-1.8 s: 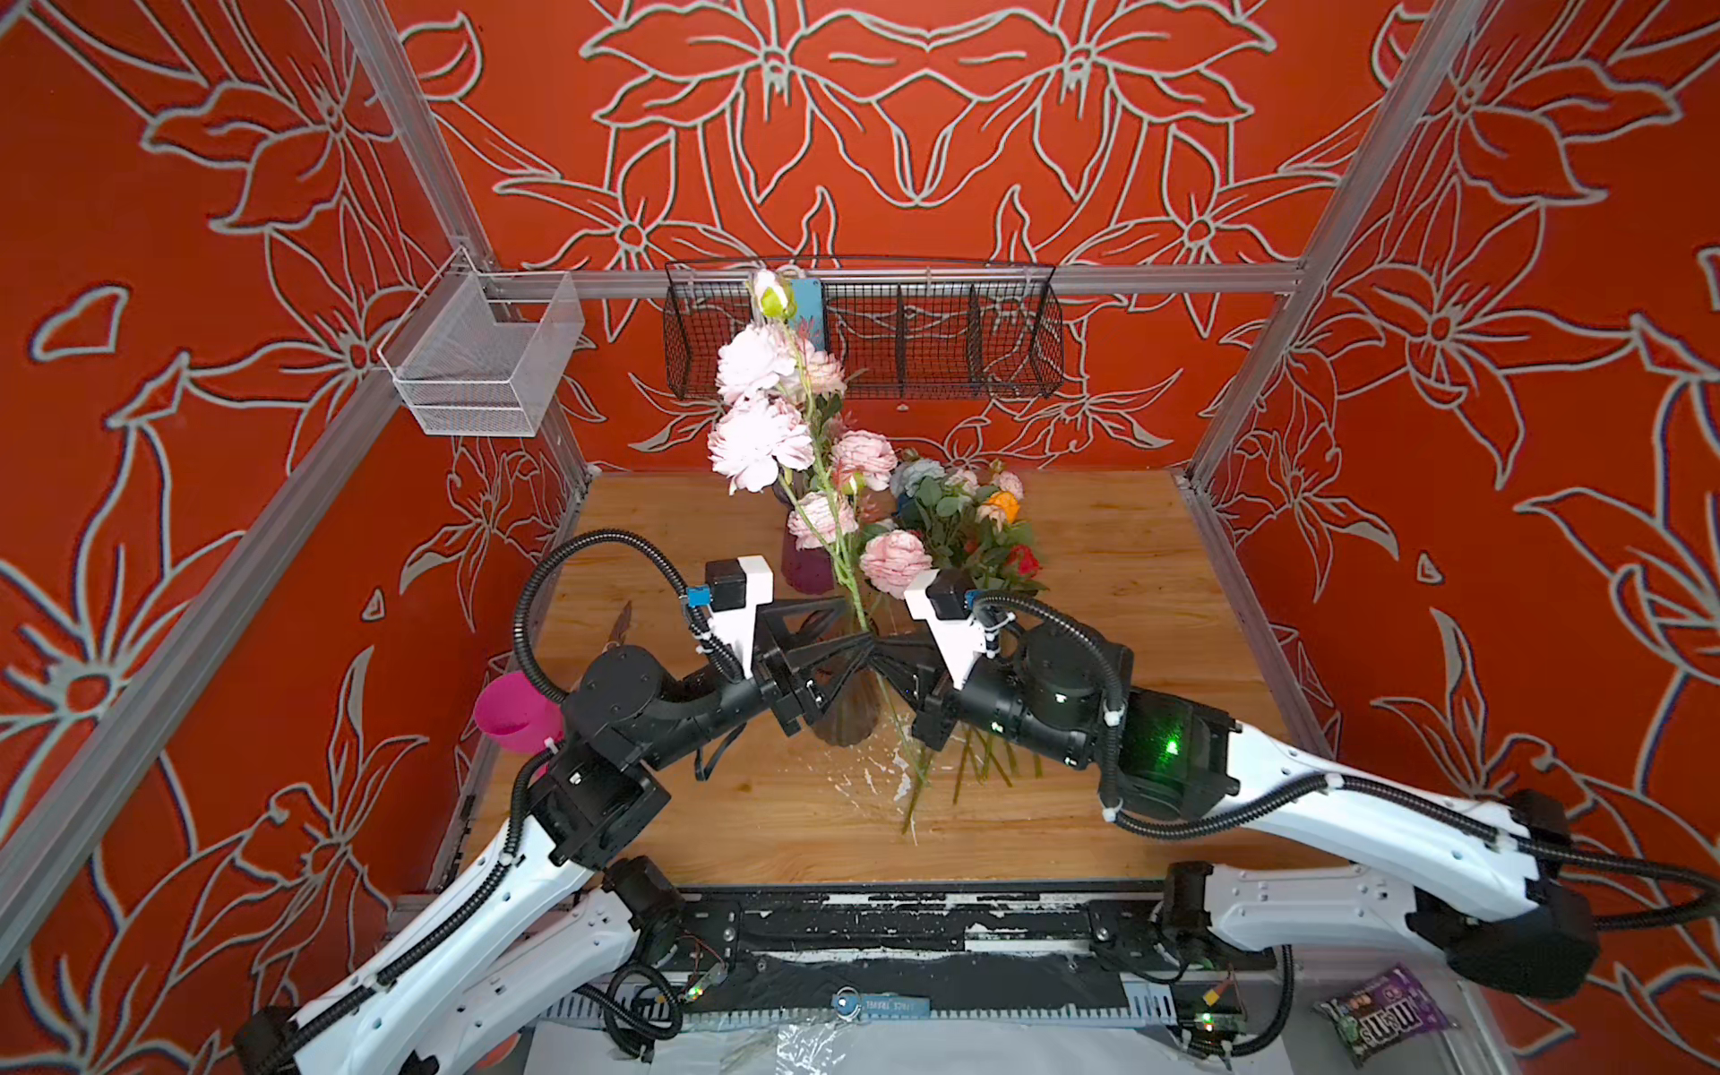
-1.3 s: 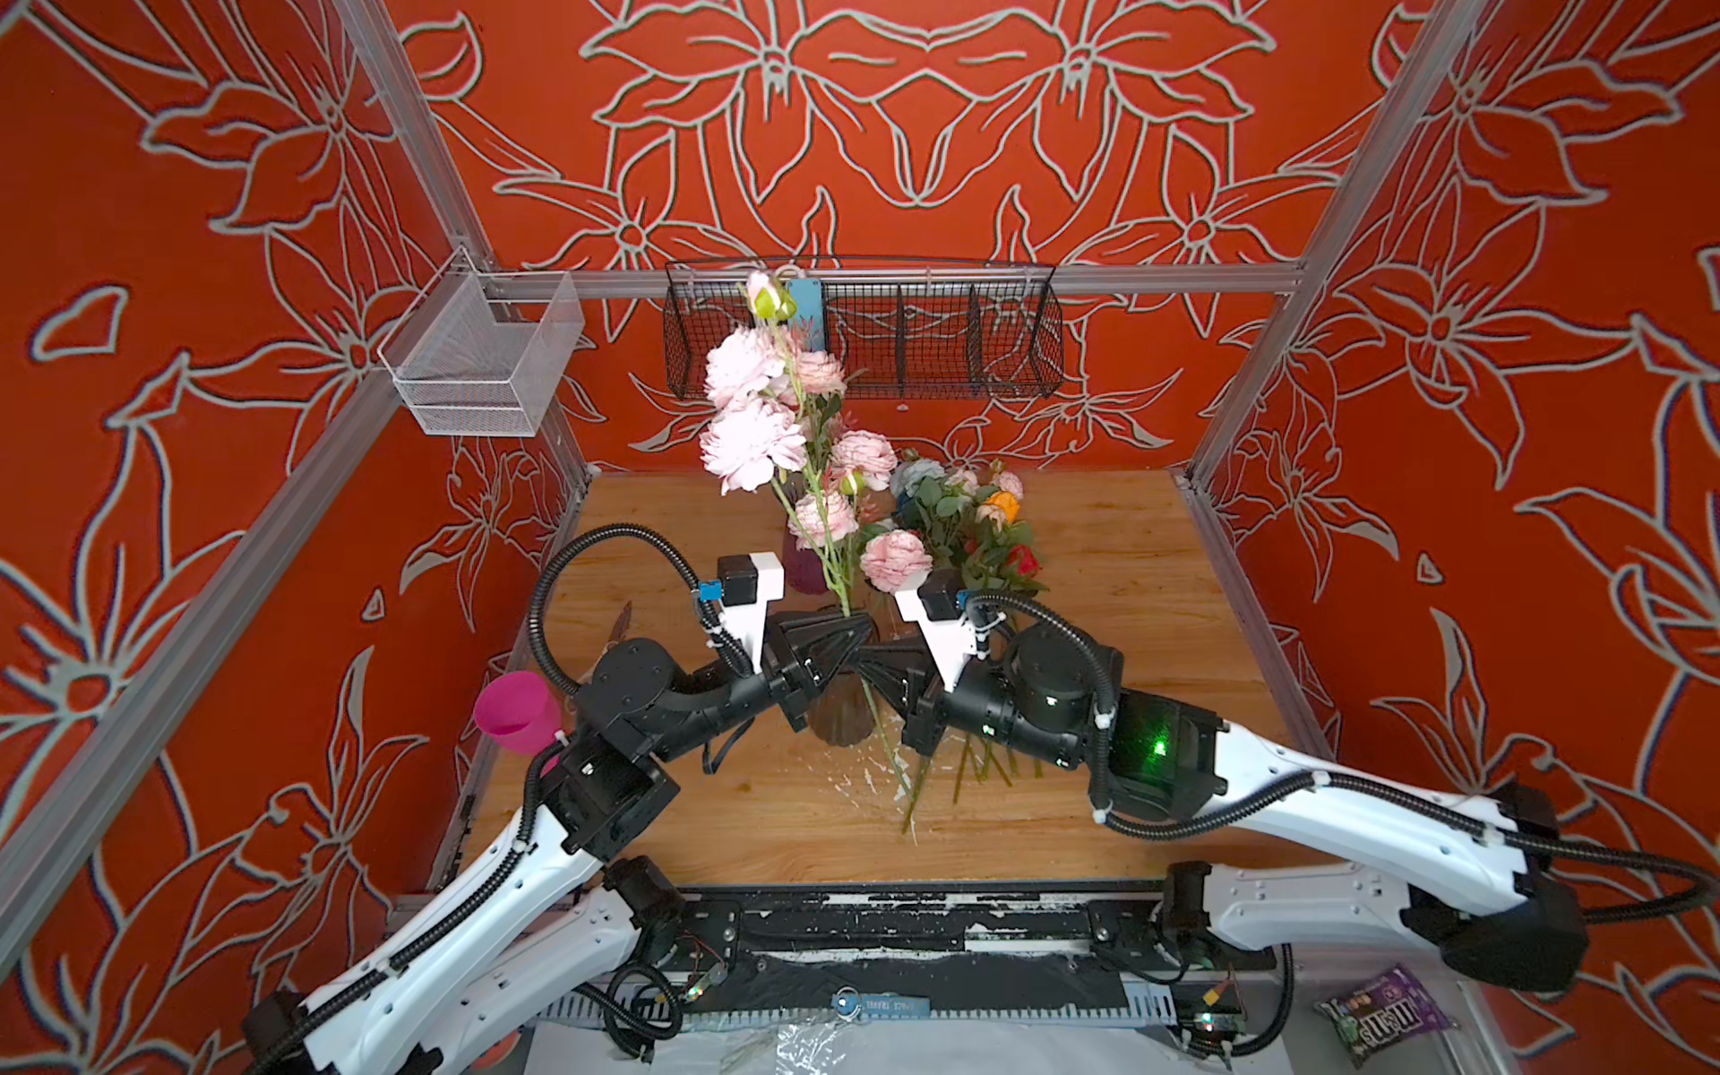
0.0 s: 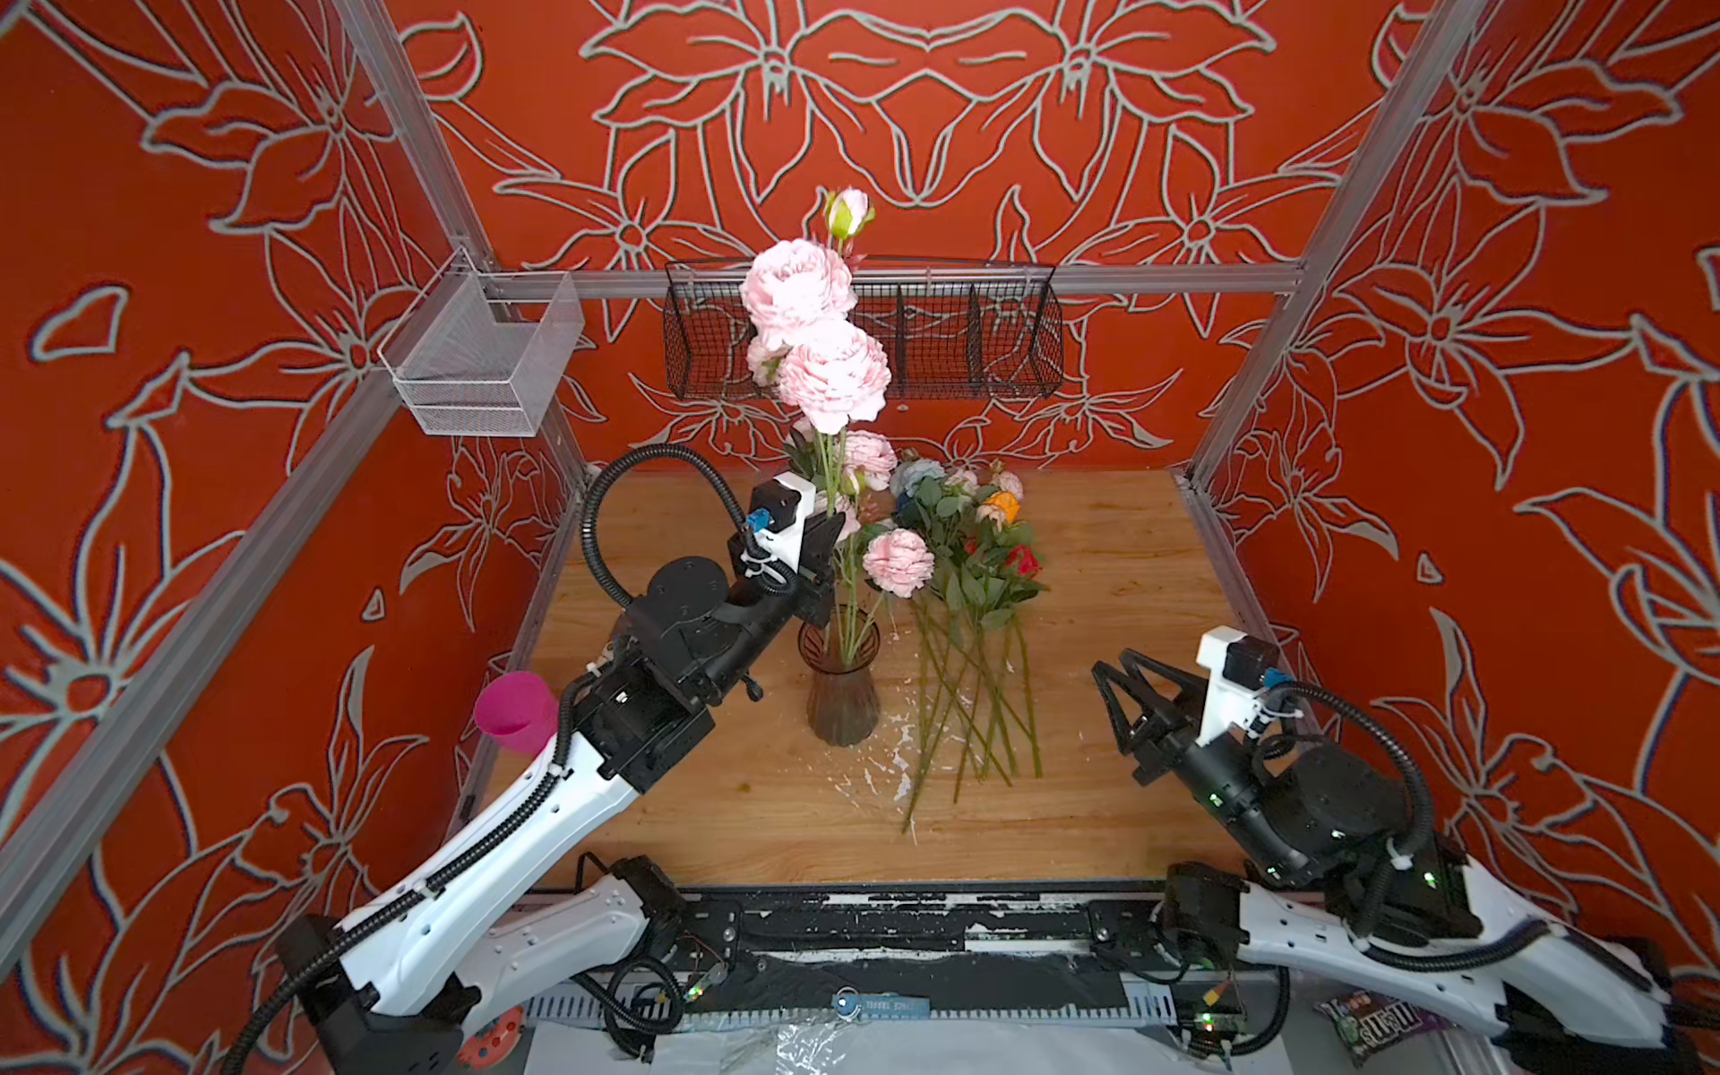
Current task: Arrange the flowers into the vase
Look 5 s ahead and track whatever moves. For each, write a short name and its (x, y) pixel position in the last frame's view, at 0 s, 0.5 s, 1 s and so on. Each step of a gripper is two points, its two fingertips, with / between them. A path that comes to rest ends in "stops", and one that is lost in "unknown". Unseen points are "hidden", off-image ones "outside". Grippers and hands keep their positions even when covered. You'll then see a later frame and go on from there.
pink peony stem with bud: (820, 387) (825, 433) (829, 479) (833, 516) stops
cream rose: (989, 586) (989, 586) (989, 586) (989, 586) (989, 586) (989, 586) (989, 586) (998, 582) (1040, 561) (1083, 540) (1017, 560)
large red rose: (997, 645) (997, 645) (997, 645) (997, 645) (997, 645) (997, 645) (997, 645) (1002, 640) (1029, 616) (1056, 591) (1025, 618)
left gripper: (828, 516)/(841, 519) (795, 531)/(823, 543) (762, 547)/(805, 567) (738, 560)/(783, 583) (745, 562)/(756, 570) (751, 564)/(762, 572) (754, 563)/(765, 571) (741, 559)/(752, 567) (751, 558)/(761, 566) (761, 556)/(771, 564) (776, 561)/(785, 569)
right gripper: (1126, 650)/(1094, 666) (1124, 640)/(1090, 649) (1122, 629)/(1086, 632) (1103, 623)/(1069, 626) (1029, 632)/(1011, 656) (1017, 633)/(998, 661) (1006, 639)/(988, 668) (996, 635)/(980, 661) (1032, 627)/(1014, 649) (1067, 618)/(1048, 637) (1022, 614)/(1005, 635)

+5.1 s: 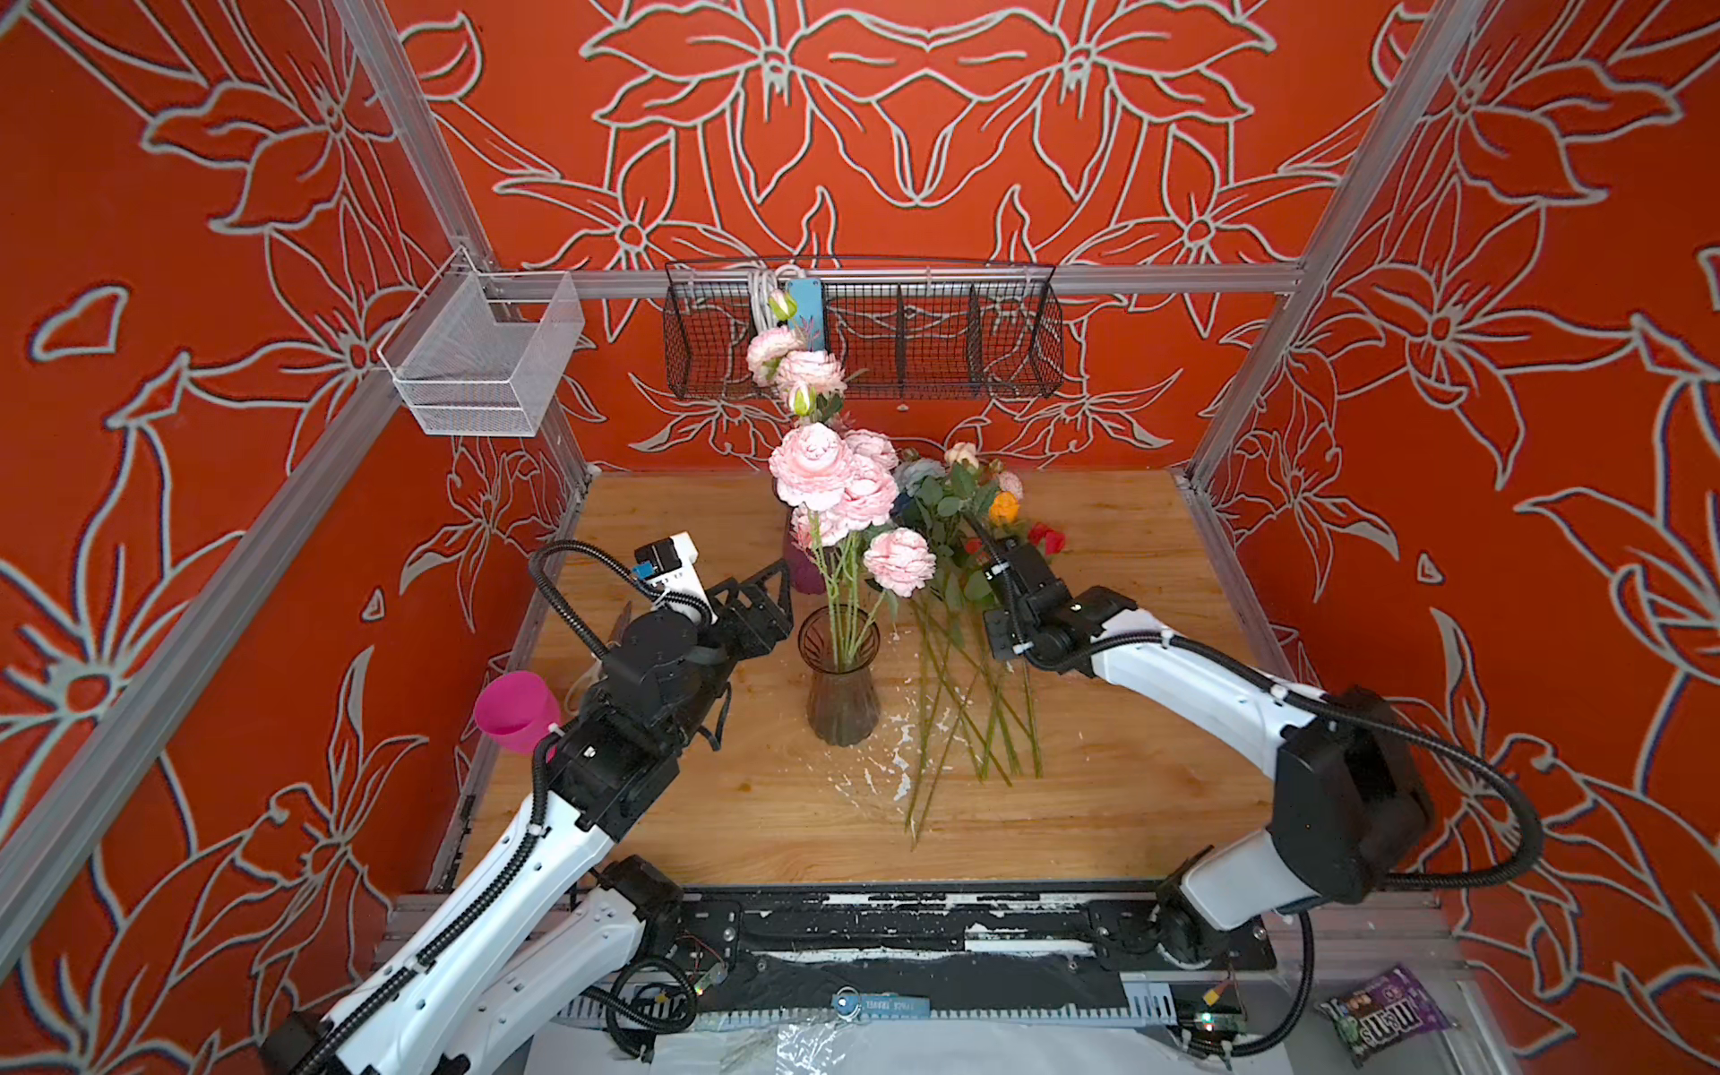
cream rose: (992, 572) (1008, 605) (1008, 609) (1008, 610) (1003, 610) (999, 611) (995, 613) (964, 648) stops
large red rose: (1010, 626) (1016, 648) (1016, 652) (1016, 653) (1009, 658) (1008, 650) (1008, 640) (1008, 667) stops

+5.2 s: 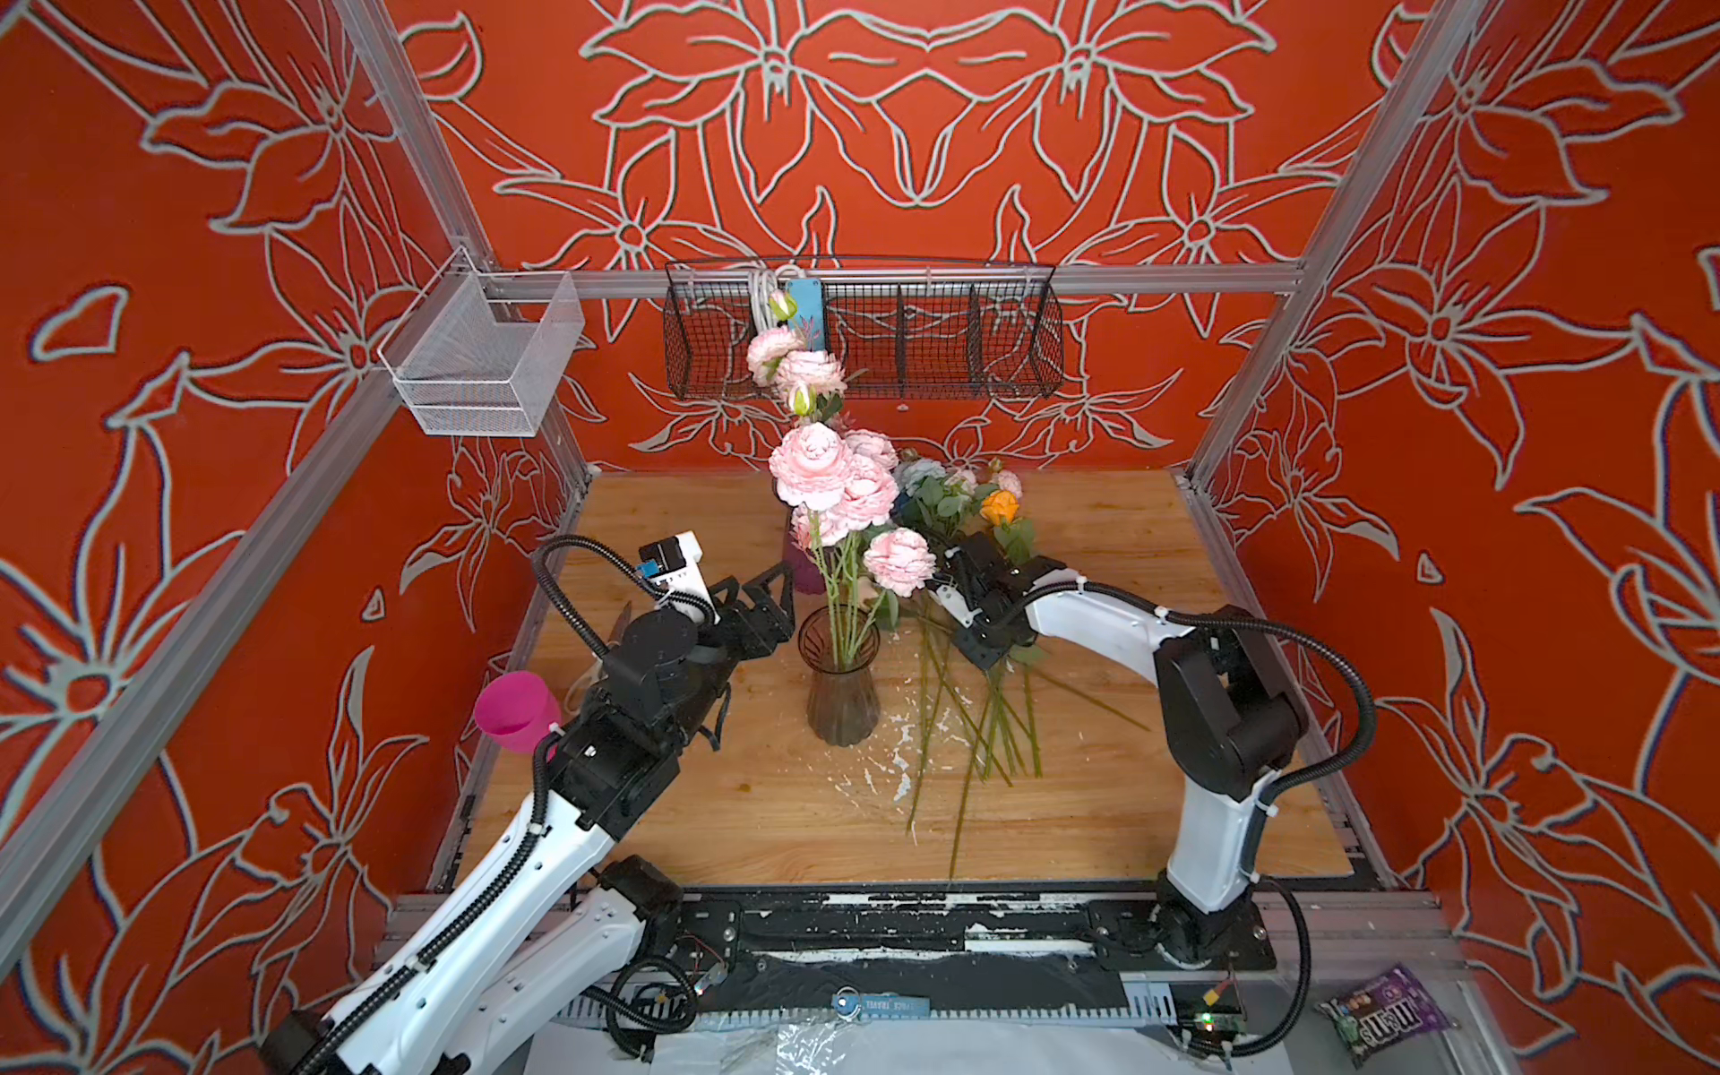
cream rose: (976, 640) (976, 634) (977, 629) (979, 621) (982, 607) (990, 589) (1009, 589) (1016, 589) (1016, 590) (1016, 591) (1034, 568)
large red rose: (1002, 669) (1002, 669) (1004, 669) (1003, 668) (999, 664) (999, 657) (1008, 664) (1013, 665) (1018, 663) (1023, 662) (1053, 647)
left gripper: (782, 564)/(790, 572) (782, 562)/(790, 570) (782, 562)/(790, 570) (782, 562)/(790, 570) (782, 562)/(790, 570) (779, 560)/(792, 568) (761, 553)/(801, 559) (789, 609)/(838, 613) (846, 705)/(894, 707) (902, 800)/(951, 801) (946, 792)/(987, 799)
right gripper: (994, 648)/(976, 664) (992, 640)/(973, 656) (993, 642)/(974, 658) (996, 639)/(977, 654) (1003, 626)/(984, 639) (1016, 615)/(1000, 629) (1044, 652)/(1028, 669) (1052, 664)/(1036, 683) (1050, 664)/(1034, 683) (1049, 664)/(1032, 683) (1059, 660)/(1048, 678)

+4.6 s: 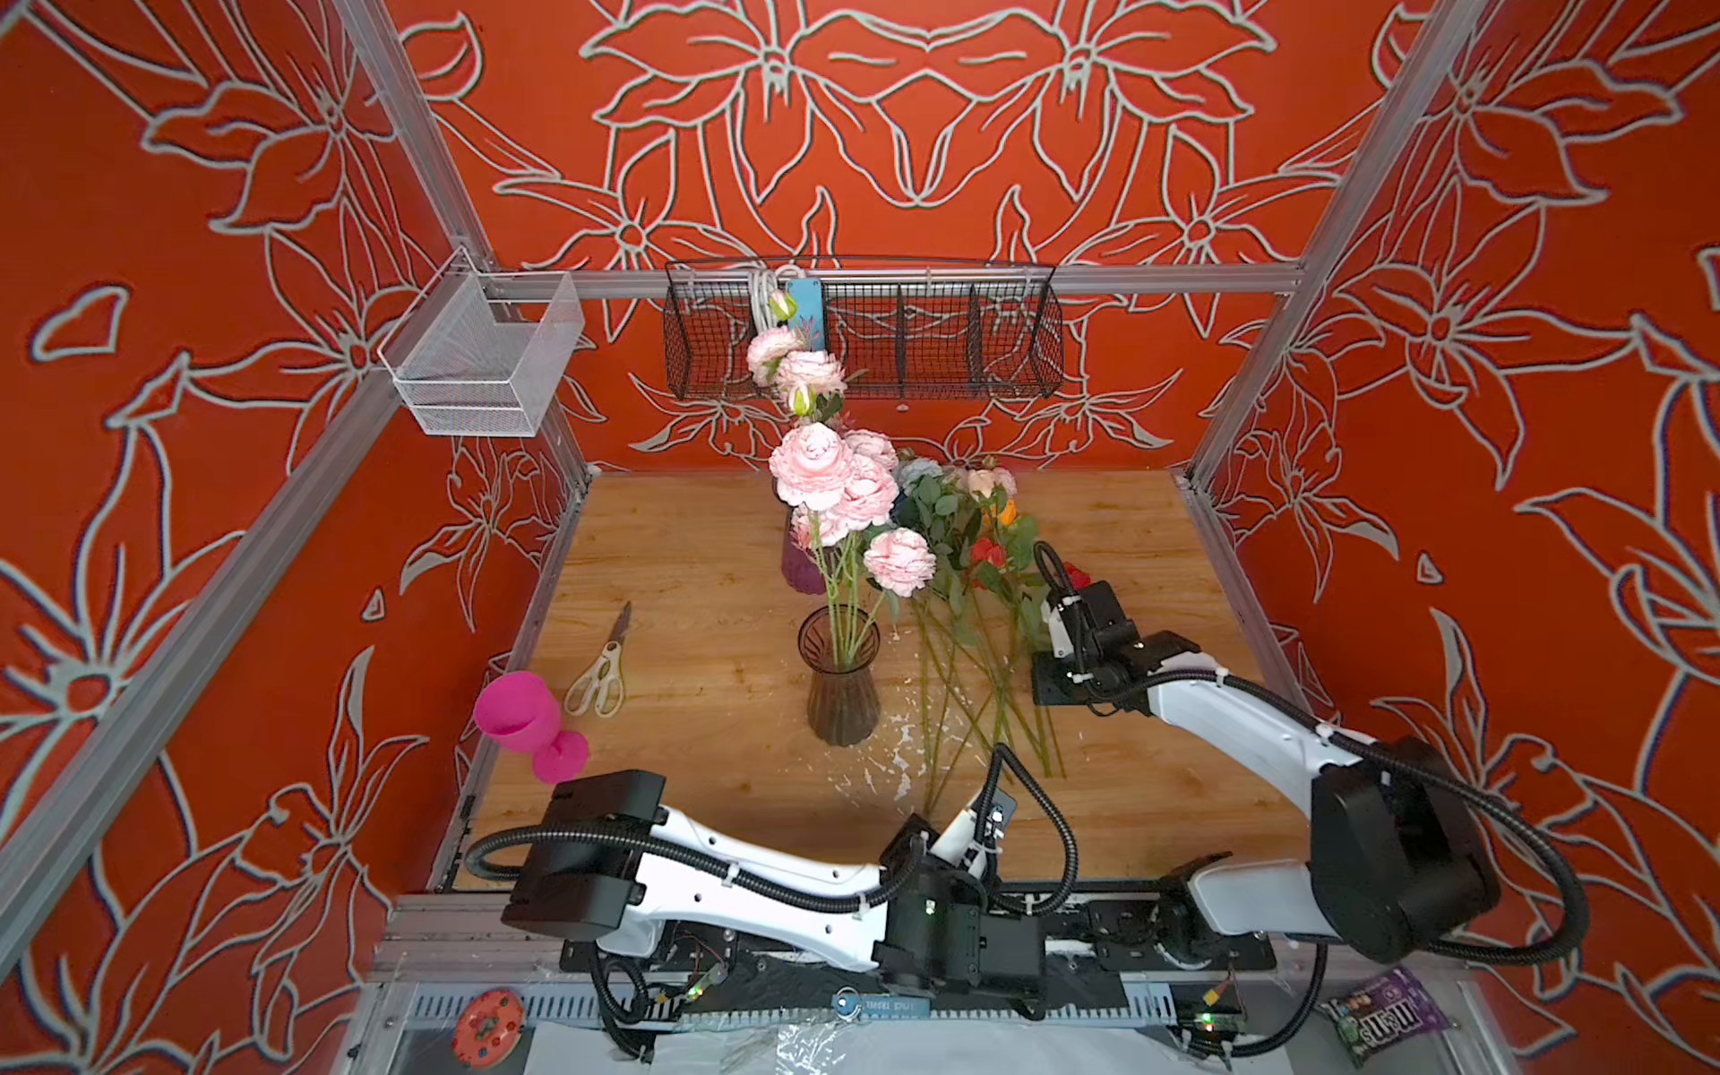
cream rose: (1016, 591) (1038, 562) (1061, 533) (1070, 523) (1071, 523) (1074, 521) (1078, 519) (1078, 516) (1080, 505) (1124, 476) (1169, 447)
large red rose: (1024, 661) (1060, 643) (1096, 625) (1115, 628) (1121, 634) (1124, 633) (1126, 632) (1126, 632) (1121, 621) (1084, 628) (1048, 636)
left gripper: (914, 820)/(962, 820) (954, 785)/(993, 794) (994, 750)/(1025, 768) (1035, 716)/(1060, 737) (1054, 698)/(1078, 719) (1052, 690)/(1077, 709) (1038, 680)/(1063, 698) (1035, 666)/(1062, 685) (1029, 661)/(1056, 680) (1036, 635)/(1061, 651) (1042, 608)/(1066, 622)
right gripper: (1048, 664)/(1032, 683) (1062, 659)/(1052, 677) (1075, 655)/(1072, 671) (1080, 655)/(1080, 671) (1080, 654)/(1080, 670) (1082, 652)/(1082, 668) (1086, 649)/(1086, 665) (1086, 650)/(1086, 666) (1094, 642)/(1094, 658) (1119, 631)/(1119, 646) (1144, 620)/(1144, 633)

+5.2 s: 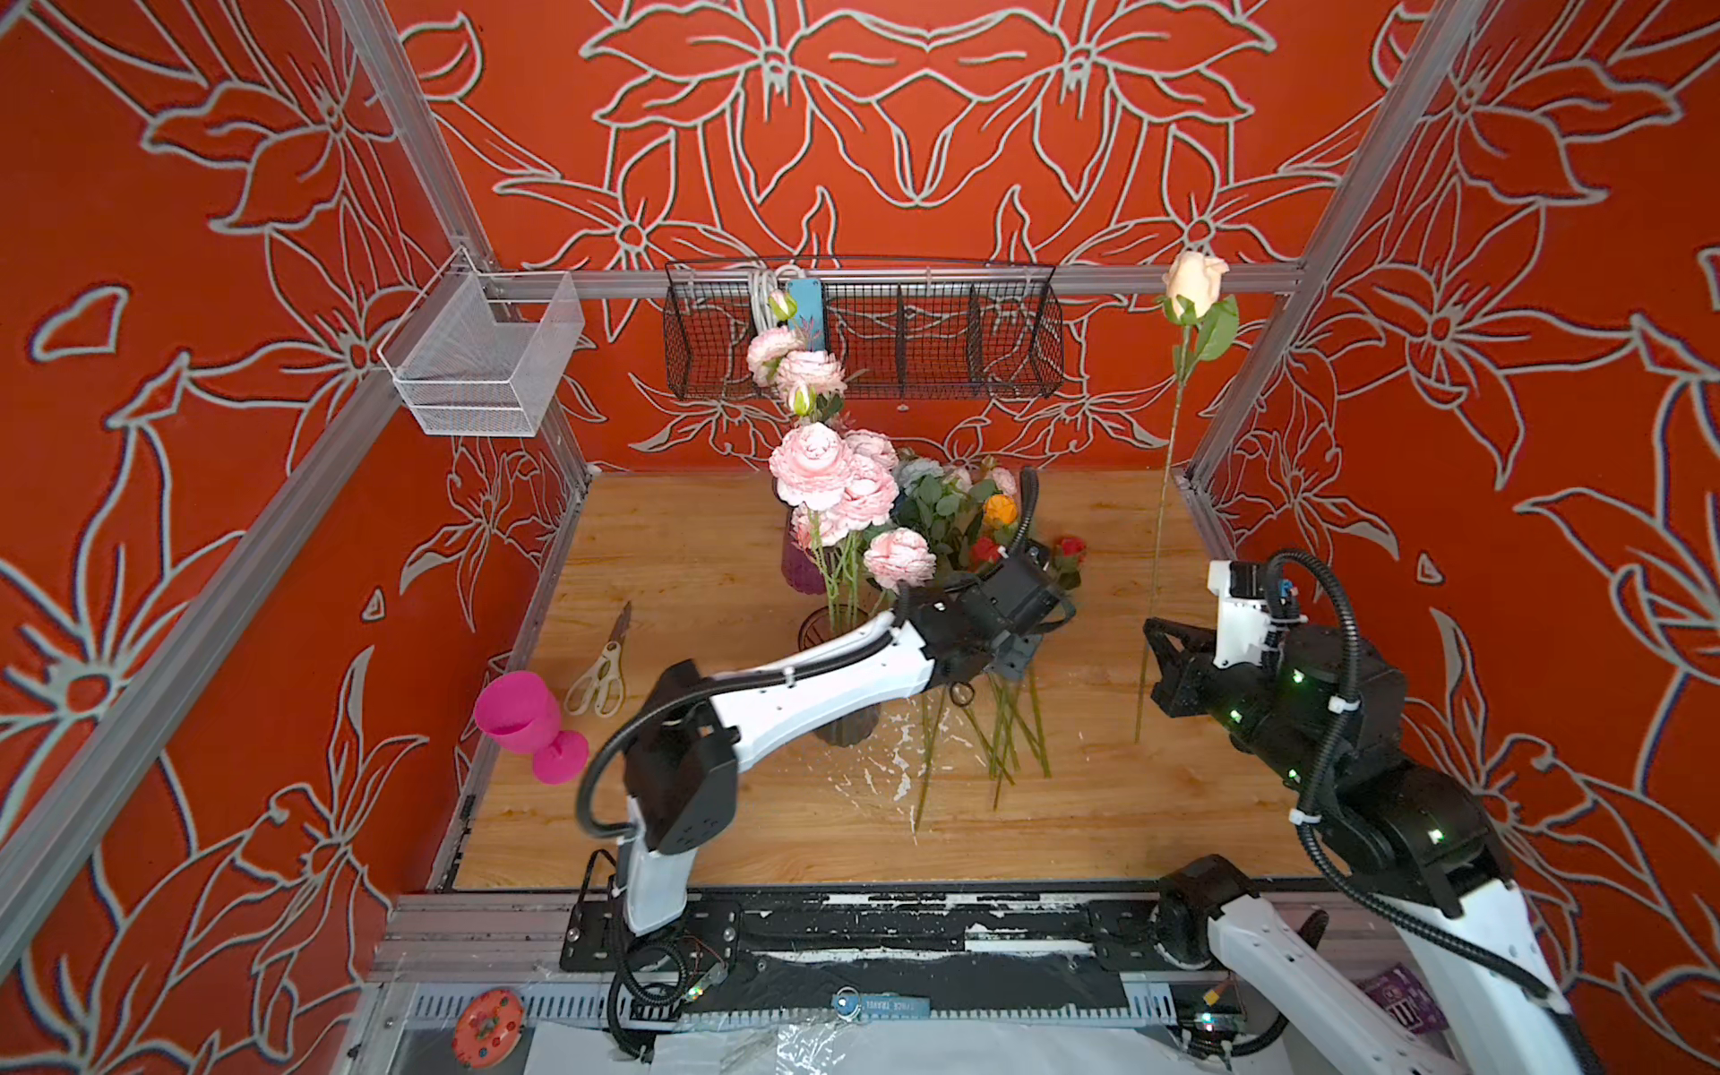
cream rose: (1177, 443) (1166, 426) (1154, 409) (1119, 395) (990, 393) (862, 391) (792, 412) (811, 467) (830, 523) (832, 556) (809, 556)
left gripper: (1043, 597)/(1067, 610) (1064, 578)/(1085, 591) (1085, 560)/(1103, 572) (1080, 543)/(1096, 553) (972, 532)/(988, 539) (863, 520)/(879, 525) (802, 525)/(820, 527) (812, 556)/(834, 556) (822, 586)/(849, 585) (802, 605)/(843, 608) (736, 607)/(806, 623)
right gripper: (1148, 621)/(1145, 632) (1125, 627)/(1115, 636) (1103, 632)/(1085, 641) (1087, 637)/(1063, 644) (1095, 635)/(1069, 642) (1103, 633)/(1074, 639) (1105, 633)/(1076, 638) (1100, 635)/(1070, 639) (1094, 638)/(1065, 641) (1083, 634)/(1057, 640) (1064, 621)/(1045, 634)

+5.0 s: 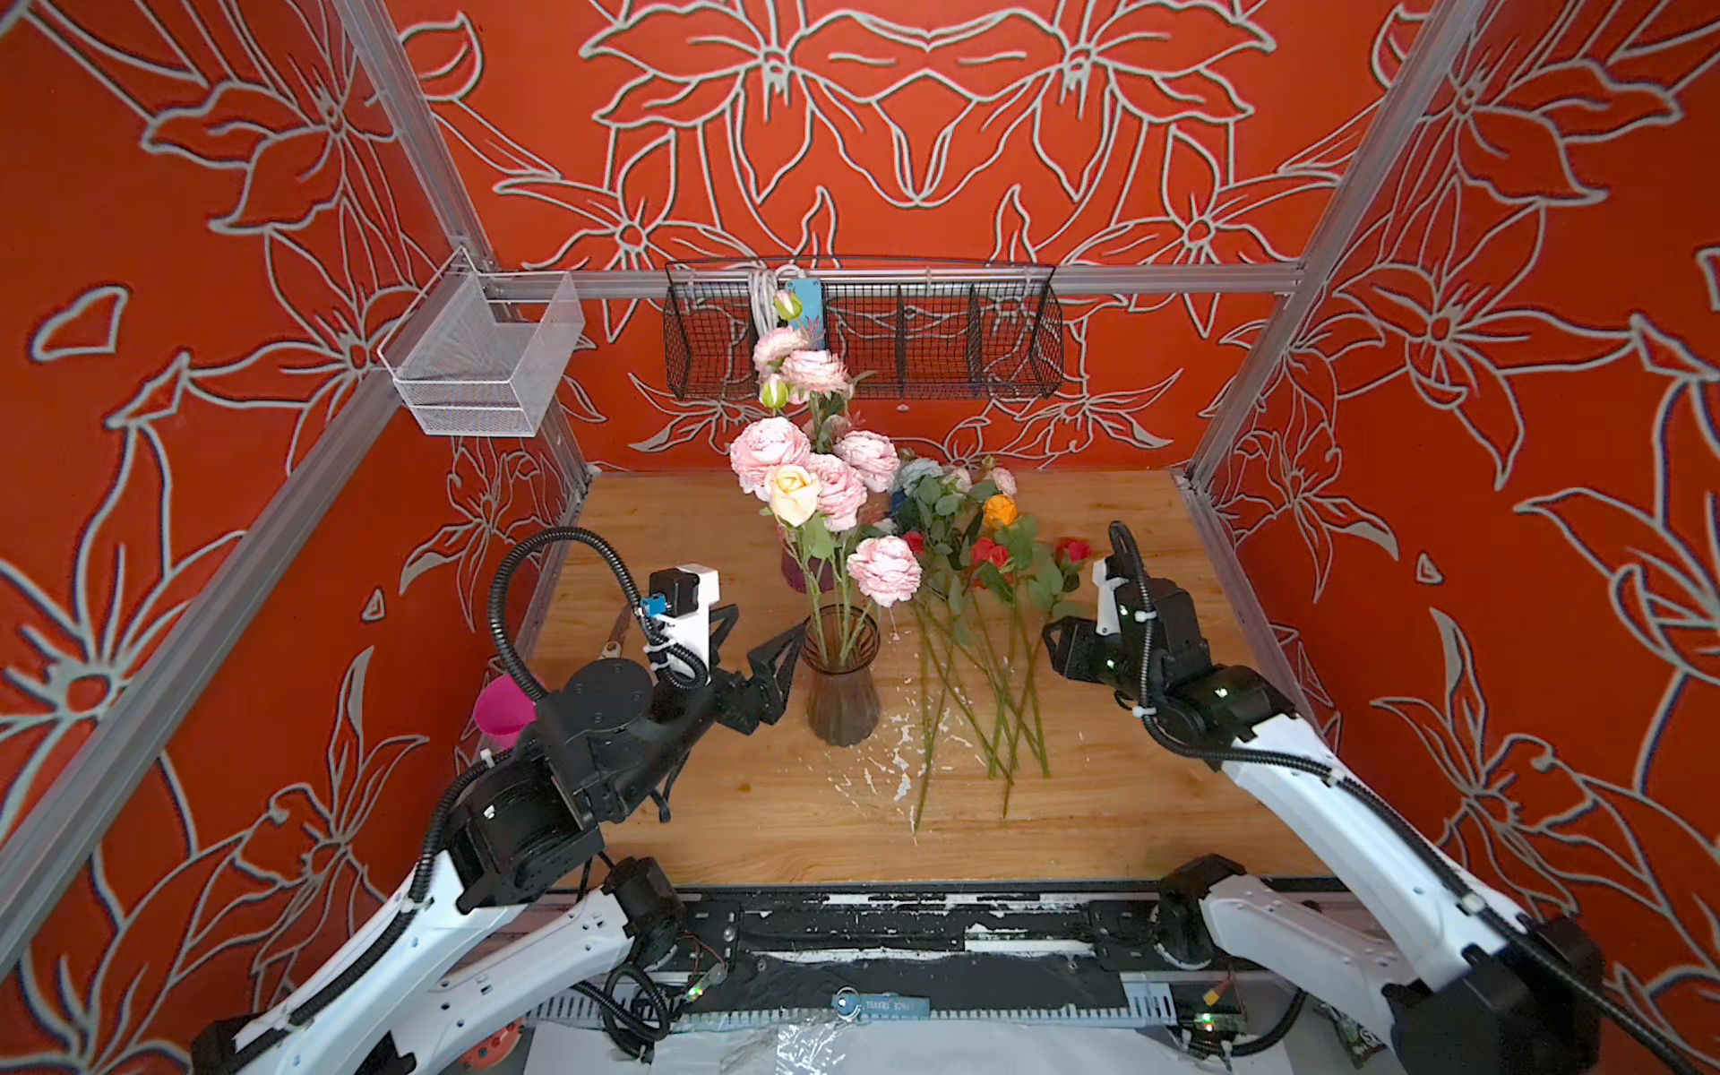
large red rose: (1043, 645) (1043, 645) (1043, 646) (1048, 635) (1066, 562) (1060, 458) (941, 369) (847, 404) (850, 505) (862, 549) (849, 557)
left gripper: (736, 607)/(806, 623) (728, 626)/(798, 650) (664, 672)/(729, 682) (657, 659)/(726, 664) (631, 599)/(701, 593) (642, 559)/(674, 547) (633, 545)/(654, 537) stops
right gripper: (1064, 621)/(1045, 634) (1070, 613)/(1051, 640) (1056, 609)/(1038, 637) (1049, 610)/(1036, 633) (1059, 572)/(1048, 590) (1031, 502)/(1023, 514) (916, 447)/(908, 458) (840, 479)/(832, 490) (860, 528)/(838, 543) (888, 549)/(856, 569) (944, 572)/(910, 594)

